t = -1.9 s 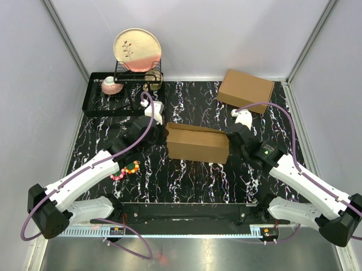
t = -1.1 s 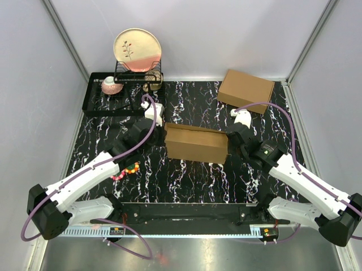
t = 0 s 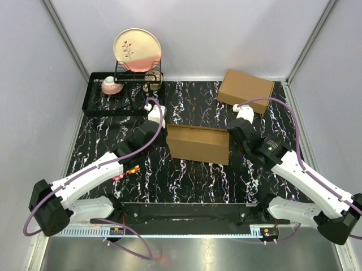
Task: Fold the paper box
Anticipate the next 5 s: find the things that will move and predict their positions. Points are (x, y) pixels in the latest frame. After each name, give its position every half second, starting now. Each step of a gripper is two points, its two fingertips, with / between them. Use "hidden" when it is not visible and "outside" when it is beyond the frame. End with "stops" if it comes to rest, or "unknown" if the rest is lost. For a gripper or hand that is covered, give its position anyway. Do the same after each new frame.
brown cardboard box: (198, 145) (200, 146) (201, 146) (202, 145) (203, 144) (204, 143) (204, 142) stops
left gripper: (167, 132)/(167, 134) (168, 132)/(168, 134) (168, 132)/(168, 134) (169, 131)/(169, 134) (170, 131)/(170, 134) (171, 131)/(171, 134) (172, 130)/(172, 133) (174, 130)/(174, 133) (176, 129)/(176, 132) (177, 129)/(177, 132) (179, 128)/(179, 131)
right gripper: (228, 130)/(229, 133) (230, 132)/(231, 135) (231, 134)/(232, 136) (233, 133)/(234, 136) (236, 133)/(236, 136) (238, 132)/(238, 135) (237, 131)/(237, 134) (236, 130)/(236, 133) stops

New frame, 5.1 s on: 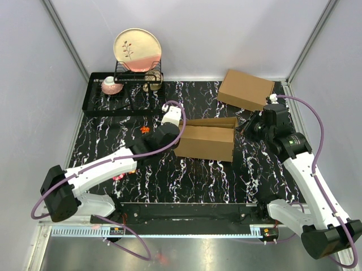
right gripper: (235, 128)/(236, 130) (235, 127)/(236, 129) (234, 126)/(235, 128) (235, 126)/(236, 129) (236, 135)/(237, 137) (237, 137)/(239, 140) (239, 138)/(241, 143) (240, 139)/(243, 147) (241, 140)/(245, 150) (239, 135)/(244, 143) (237, 130)/(242, 137)

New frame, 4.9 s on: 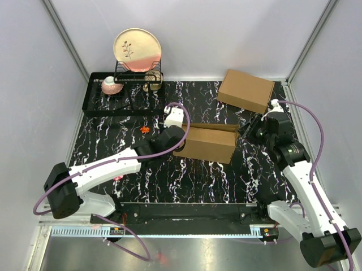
left gripper: (182, 129)/(182, 132) (181, 129)/(181, 132) (181, 129)/(181, 132) (179, 130)/(179, 133) (177, 131)/(177, 134) (175, 133)/(176, 138) (173, 135)/(176, 145) (173, 136)/(177, 148) stops
right gripper: (237, 130)/(242, 137) (238, 128)/(242, 134) (238, 130)/(242, 137) (238, 131)/(243, 139) (238, 131)/(243, 140) (237, 131)/(242, 141) (237, 131)/(241, 141) (238, 136)/(242, 145) (240, 145)/(244, 152) (242, 155)/(246, 159) (241, 139)/(242, 148)

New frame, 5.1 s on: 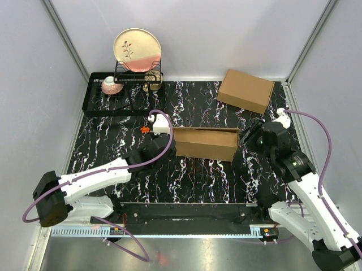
left gripper: (172, 135)/(175, 149) (173, 134)/(176, 148) (171, 131)/(178, 147) (170, 128)/(180, 146) (168, 126)/(180, 145) (164, 127)/(176, 144) (160, 123)/(171, 140) (157, 115)/(165, 133) (162, 117)/(168, 134) (164, 117)/(168, 133) (173, 126)/(168, 140)
right gripper: (240, 133)/(240, 143) (236, 129)/(238, 139) (233, 121)/(235, 131) (231, 122)/(232, 132) (229, 124)/(229, 135) (227, 124)/(227, 136) (225, 123)/(225, 135) stops

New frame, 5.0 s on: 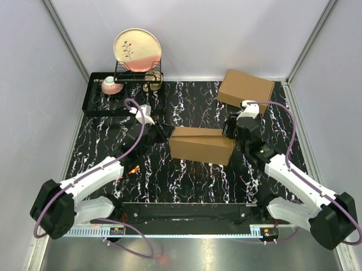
brown cardboard box: (201, 146) (201, 146) (200, 146) (200, 147) (200, 147) (199, 148) (199, 148) (199, 148) (198, 147) (194, 147) (191, 147)
left gripper: (174, 127)/(168, 141) (175, 124)/(170, 138) (174, 124)/(170, 138) (174, 125)/(170, 139) (173, 126)/(169, 140) (172, 127)/(168, 141) (172, 127)/(168, 141) (171, 127)/(167, 141) (170, 128)/(166, 142) (165, 131)/(161, 145) (162, 133)/(159, 147)
right gripper: (225, 123)/(223, 135) (224, 126)/(221, 138) (227, 131)/(227, 142) (227, 134)/(230, 146) (228, 137)/(231, 149) (228, 139)/(232, 152) (228, 139)/(233, 153) (228, 138)/(233, 152) (227, 137)/(233, 152) (223, 135)/(230, 149) (220, 134)/(227, 148)

